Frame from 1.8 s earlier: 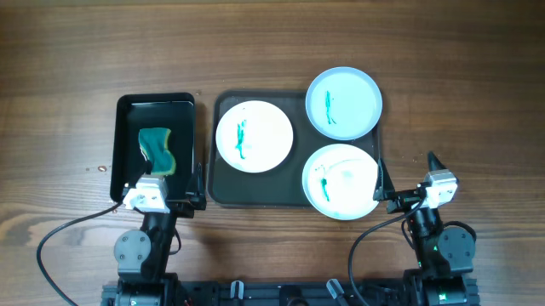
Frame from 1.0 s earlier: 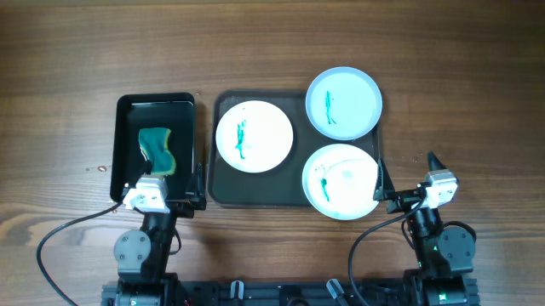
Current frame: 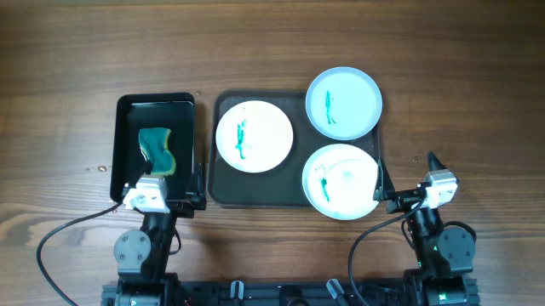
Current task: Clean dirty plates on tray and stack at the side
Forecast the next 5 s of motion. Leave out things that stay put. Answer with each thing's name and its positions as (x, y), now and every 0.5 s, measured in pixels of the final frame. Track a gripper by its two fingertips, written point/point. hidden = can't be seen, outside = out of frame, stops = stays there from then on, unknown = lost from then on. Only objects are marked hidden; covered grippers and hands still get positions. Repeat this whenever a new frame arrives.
robot's left gripper: (151, 161)/(195, 164) (151, 161)/(195, 164) (151, 161)/(195, 164) (151, 161)/(195, 164) (143, 163)/(188, 162) (147, 163)/(192, 164) (133, 138)/(182, 134) (159, 132)/(201, 126) (156, 134)/(197, 122) (143, 136)/(184, 120) (142, 135)/(185, 121)
robot's right gripper: (381, 160)/(427, 153) (381, 160)/(427, 153) (381, 160)/(427, 153) (381, 160)/(427, 153) (381, 160)/(427, 153) (375, 154)/(422, 139) (355, 106)/(395, 95) (324, 112)/(346, 114) (303, 127)/(323, 130) (282, 137)/(295, 139) (288, 139)/(297, 140)

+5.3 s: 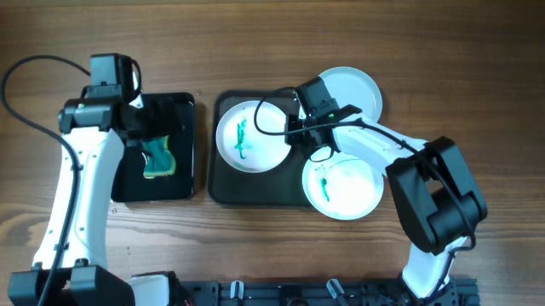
green and yellow sponge: (157, 152) (157, 153) (158, 154) (166, 127) (223, 132) (246, 132) (254, 130) (258, 130) (243, 143) (252, 149) (244, 157)
robot's left gripper: (130, 137)/(173, 121) (136, 148)/(170, 139) (154, 157)/(165, 154) (157, 134)/(157, 134) (233, 121)/(234, 121) (262, 142)/(262, 142) (236, 128)/(236, 128) (262, 130)/(263, 130) (233, 138)/(233, 138) (250, 145)/(250, 145) (239, 156)/(239, 156)

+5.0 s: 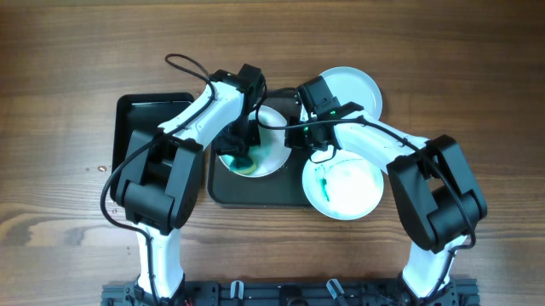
green and yellow sponge: (244, 157) (270, 131) (265, 143) (260, 141) (226, 129) (213, 117) (204, 107) (204, 106) (204, 105) (207, 104) (216, 101)
white plate with thick green smear: (254, 141) (261, 133) (256, 139) (256, 138) (256, 137) (260, 126) (265, 112) (280, 91) (268, 123) (363, 102) (444, 137)
robot's left gripper: (239, 156)/(239, 156) (270, 128)/(270, 128) (252, 139)/(252, 139) (270, 135)/(270, 135) (222, 123)/(222, 123) (202, 97)/(202, 97) (202, 97)/(202, 97) (202, 95)/(202, 95) (202, 95)/(202, 94) (204, 94)/(204, 94) (215, 89)/(215, 89)
robot's right gripper: (290, 141)/(290, 141) (297, 136)/(297, 136) (292, 141)/(292, 141) (292, 139)/(292, 139) (293, 141)/(293, 141) (298, 140)/(298, 140) (308, 115)/(308, 115) (312, 92)/(312, 92) (306, 110)/(306, 109) (453, 112)/(453, 112) (471, 164)/(472, 165)

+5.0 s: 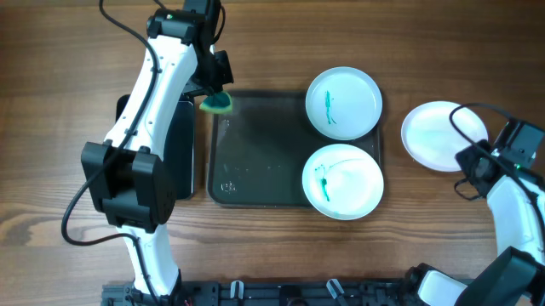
green and yellow sponge: (216, 101) (216, 101) (216, 101) (216, 101) (216, 101) (216, 101) (216, 101) (217, 102) (254, 142) (269, 142) (280, 137)
white plate with small green smear: (342, 181) (342, 181) (342, 181) (324, 172) (290, 156) (277, 155) (276, 156) (270, 152) stops
robot's left gripper: (215, 89)/(215, 89) (215, 89)/(215, 89) (215, 89)/(215, 89) (215, 89)/(215, 89) (215, 89)/(215, 89) (215, 89)/(215, 89) (215, 89)/(215, 89) (216, 90)/(216, 90) (256, 136)/(256, 136) (273, 139)/(273, 139) (296, 142)/(296, 142)
robot's right gripper: (472, 163)/(473, 163) (423, 170)/(431, 179) (384, 186)/(394, 191) (374, 196)/(377, 198) (330, 162)/(330, 162) (303, 150)/(311, 153) (308, 160)/(318, 163) (307, 157)/(307, 157) stops

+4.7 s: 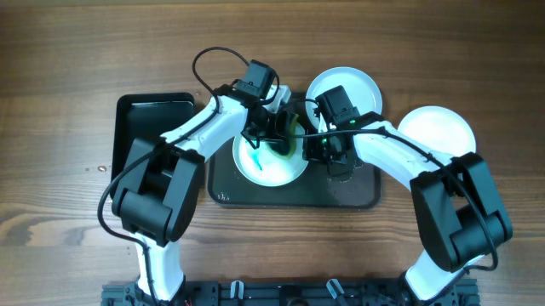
green and yellow sponge: (284, 136) (276, 138) (263, 144) (255, 159) (258, 168) (248, 158) (262, 147) (283, 142) (274, 150) (245, 148) (254, 151)
white plate with small green smear: (271, 150) (268, 150) (265, 153) (263, 159) (263, 157) (261, 148) (263, 145) (264, 147) (255, 157) (239, 152) (248, 155)
robot's left gripper: (287, 136)/(287, 136) (293, 140)/(293, 140) (248, 135)/(248, 135) (261, 166)/(261, 166) (247, 166)/(247, 166) (243, 150)/(243, 150) (250, 136)/(250, 136) (287, 144)/(287, 144) (276, 149)/(276, 149) (235, 139)/(236, 139) (254, 145)/(254, 145)
robot's right gripper: (307, 154)/(307, 154) (307, 154)/(307, 154) (303, 153)/(303, 154) (302, 156)/(302, 156) (300, 157)/(301, 157) (299, 155)/(300, 156) (302, 154)/(302, 154) (300, 154)/(301, 154) (296, 160)/(296, 160) (294, 161)/(294, 161) (285, 153)/(292, 154)

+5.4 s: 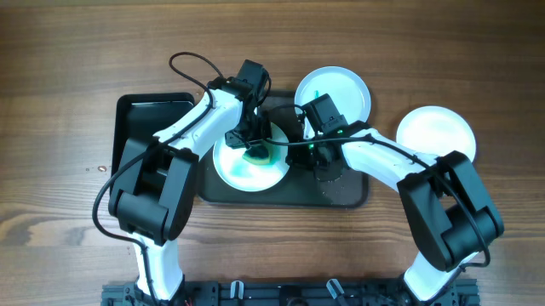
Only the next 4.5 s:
green and yellow sponge: (257, 150) (260, 148) (263, 145) (262, 146) (256, 151) (250, 157) (241, 156) (234, 152) (258, 165) (270, 155)
white plate with small green smear: (251, 155) (253, 151) (255, 148) (255, 149) (251, 155) (247, 160) (249, 160) (258, 152) (261, 154) (263, 150)
robot's left gripper: (258, 143)/(258, 143) (226, 139)/(227, 139) (260, 139)/(260, 139) (284, 141)/(284, 141) (276, 142)/(276, 142) (245, 154)/(245, 153) (247, 148)/(248, 148) (232, 147)/(232, 147) (264, 163)/(264, 163) (274, 142)/(274, 142)
robot's right gripper: (287, 160)/(288, 160) (287, 160)/(287, 160) (287, 161)/(287, 161) (289, 161)/(290, 161) (288, 159)/(288, 159) (281, 162)/(282, 162) (287, 159)/(287, 159) (294, 155)/(294, 155) (299, 154)/(299, 154) (299, 152)/(300, 152)

